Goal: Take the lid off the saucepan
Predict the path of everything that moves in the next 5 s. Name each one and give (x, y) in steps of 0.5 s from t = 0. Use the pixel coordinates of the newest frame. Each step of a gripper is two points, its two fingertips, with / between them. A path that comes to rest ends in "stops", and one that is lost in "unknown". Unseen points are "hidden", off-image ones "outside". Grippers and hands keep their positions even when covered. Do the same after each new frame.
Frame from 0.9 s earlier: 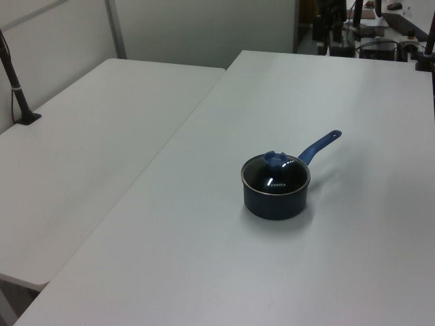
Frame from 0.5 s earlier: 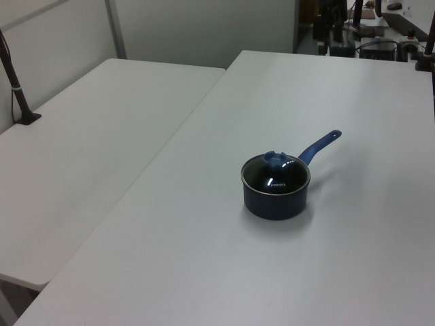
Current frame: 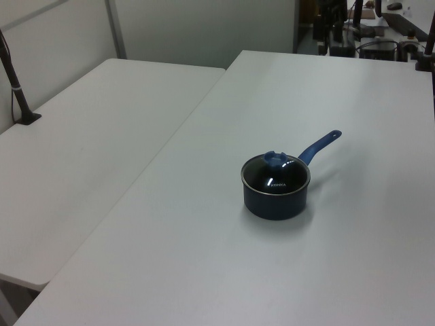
gripper: (338, 42)/(323, 54) (338, 42)/(324, 54) (339, 41)/(324, 53) (339, 41)/(325, 53) (316, 55)/(301, 67) (289, 79)/(276, 89) (279, 110)/(268, 122) (279, 145)/(270, 161) (275, 141)/(266, 159) (275, 148)/(267, 166) (275, 153)/(268, 170)

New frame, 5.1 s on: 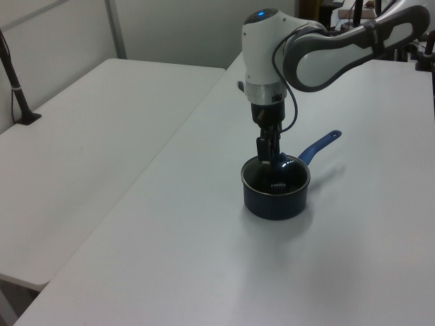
glass lid with blue knob: (275, 174) (275, 175) (275, 175) (273, 167) (282, 138) (295, 109) (295, 118) (295, 129) (295, 132) stops
gripper: (275, 154)/(268, 171) (274, 157)/(269, 171) (274, 158)/(269, 170) (271, 151)/(266, 163) (282, 121)/(276, 132) (295, 94)/(289, 103) (296, 104)/(290, 113) (295, 116)/(290, 125) (296, 118)/(290, 128) (297, 113)/(288, 127) (305, 79)/(295, 93)

